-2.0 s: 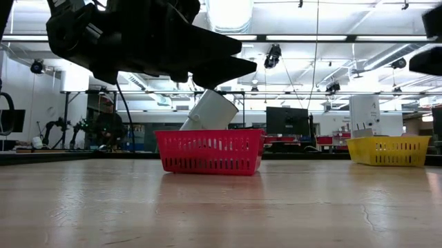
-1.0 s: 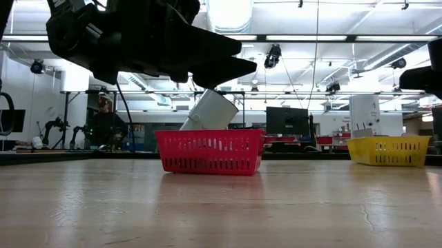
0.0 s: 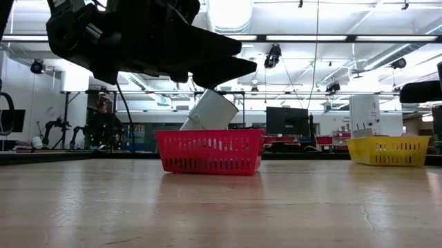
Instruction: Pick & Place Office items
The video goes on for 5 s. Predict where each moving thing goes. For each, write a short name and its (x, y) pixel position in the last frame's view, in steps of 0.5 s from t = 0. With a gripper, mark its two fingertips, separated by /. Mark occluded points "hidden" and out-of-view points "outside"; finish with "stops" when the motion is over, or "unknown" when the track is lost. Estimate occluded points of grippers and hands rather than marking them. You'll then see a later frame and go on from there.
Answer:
pink plug adapter: hidden hidden (430, 153) (404, 132) (389, 121) (386, 125) (383, 121) (379, 110) (376, 113) (376, 121) (381, 128)
robot's right gripper: outside outside outside/(433, 155) (393, 134)/(388, 126) (387, 123)/(387, 115) (385, 126)/(387, 118) (382, 121)/(385, 114) (377, 110)/(381, 107) (373, 115)/(378, 112) (374, 122)/(378, 119) (379, 128)/(383, 126)

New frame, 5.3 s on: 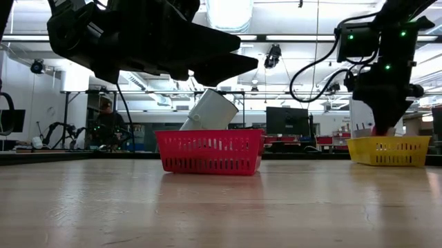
pink plug adapter: (383, 132) (383, 144) (377, 147) (378, 150) hidden hidden hidden hidden hidden hidden hidden
robot's left gripper: (257, 63)/(238, 44) (257, 63)/(238, 44) (257, 64)/(238, 45) (257, 64)/(238, 45) (257, 64)/(237, 45) (257, 64)/(238, 45) (256, 65)/(237, 46) (256, 68)/(237, 49) (254, 76)/(238, 58) (253, 78)/(238, 60) (248, 85)/(230, 69)
robot's right gripper: (382, 134)/(387, 133) (382, 147)/(386, 145) (369, 142)/(376, 139) (370, 142)/(377, 139) (364, 141)/(375, 136) (330, 112)/(339, 108) (293, 57)/(296, 63) (305, 26)/(300, 37) outside/(318, 6) (382, 3)/(352, 18) (398, 18)/(366, 29)

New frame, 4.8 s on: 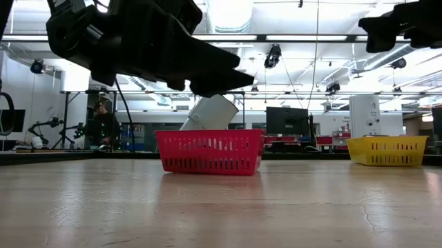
robot's left gripper: (253, 79)/(238, 61) (224, 75)/(192, 54) (172, 86)/(114, 59) (143, 92)/(66, 57) (43, 101)/outside outside outside outside outside outside outside
robot's right gripper: (394, 11)/(362, 24) (402, 26)/(369, 35) (386, 31)/(361, 38) (371, 44)/(353, 48) (370, 47)/(351, 52) (371, 51)/(352, 56) stops

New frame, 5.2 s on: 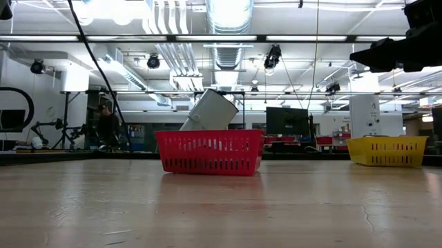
dark blue box: hidden hidden hidden hidden hidden hidden hidden hidden (58, 71) (145, 76) (178, 96)
robot's left gripper: outside outside outside outside outside outside outside outside (79, 79)/(58, 68) (152, 80)/(150, 75) (192, 101)/(193, 99)

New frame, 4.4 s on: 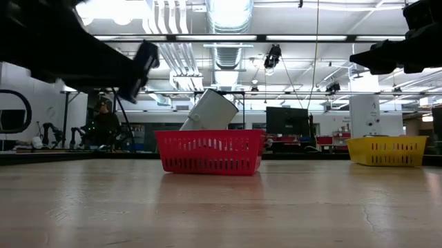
dark blue box: (138, 72) (171, 92) (200, 110) (208, 120) (211, 123) (203, 125) (194, 130) (188, 134) (186, 138) (184, 143) (184, 143)
robot's left gripper: (142, 77)/(139, 71) (187, 98)/(188, 95) (202, 115)/(202, 114) (211, 124)/(212, 124) (214, 127)/(213, 127) (207, 128)/(204, 128) (196, 135)/(192, 132) (188, 139)/(183, 137) (188, 140)/(183, 137) (197, 132)/(189, 125) (215, 96)/(212, 90)

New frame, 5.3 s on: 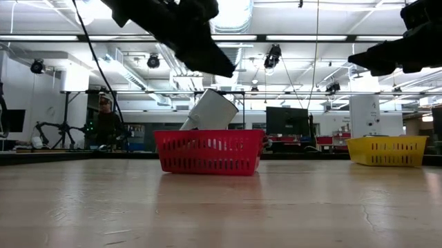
white charger block: hidden hidden hidden hidden hidden hidden hidden hidden hidden (263, 139) (285, 121)
robot's left gripper: (229, 80)/(229, 75) (227, 85)/(232, 78) (238, 119)/(243, 117) (231, 139)/(240, 139) (227, 142)/(241, 140) (228, 155)/(244, 152) (227, 164)/(244, 162) (229, 163)/(241, 162) (232, 162)/(242, 161) (254, 146)/(263, 144) (287, 128)/(295, 126)
robot's right gripper: (368, 54)/(350, 60) (368, 53)/(350, 62) (371, 62)/(353, 73) (387, 57)/(361, 69) (395, 54)/(365, 67) (416, 44)/(377, 60) (417, 47)/(378, 61) stops

